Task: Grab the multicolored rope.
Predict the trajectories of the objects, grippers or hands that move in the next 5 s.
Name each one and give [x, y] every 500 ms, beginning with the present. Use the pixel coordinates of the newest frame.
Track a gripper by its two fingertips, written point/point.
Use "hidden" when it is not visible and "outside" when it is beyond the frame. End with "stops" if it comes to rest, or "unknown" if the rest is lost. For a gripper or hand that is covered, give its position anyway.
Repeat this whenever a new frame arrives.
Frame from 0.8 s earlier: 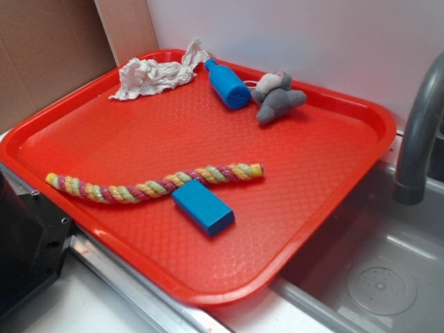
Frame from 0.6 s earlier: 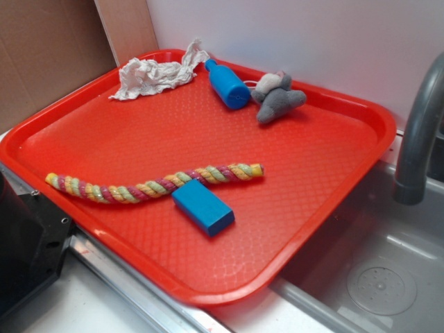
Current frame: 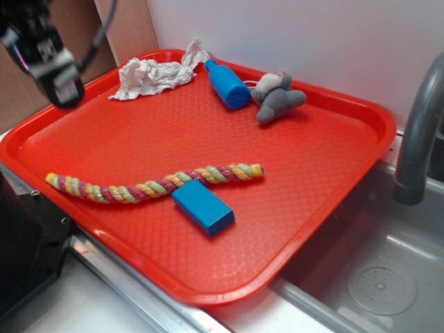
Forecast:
multicolored twisted rope: [154, 188] [154, 190] [155, 197] [156, 198] [156, 198] [156, 198] [156, 198] [158, 193] [146, 179] [82, 106] [23, 28]
blue rectangular block: [203, 207] [204, 208] [205, 211] [205, 213] [205, 213] [205, 213] [205, 213] [206, 214] [208, 214] stops
robot's right gripper: [44, 68]/[72, 90] [108, 165]/[130, 196] [123, 209]/[140, 244] [75, 161]/[85, 173] [81, 49]/[96, 60] [138, 125]/[152, 156] [144, 180]/[155, 217] [153, 196]/[164, 225] [158, 195]/[166, 209] [65, 122]/[81, 127] outside

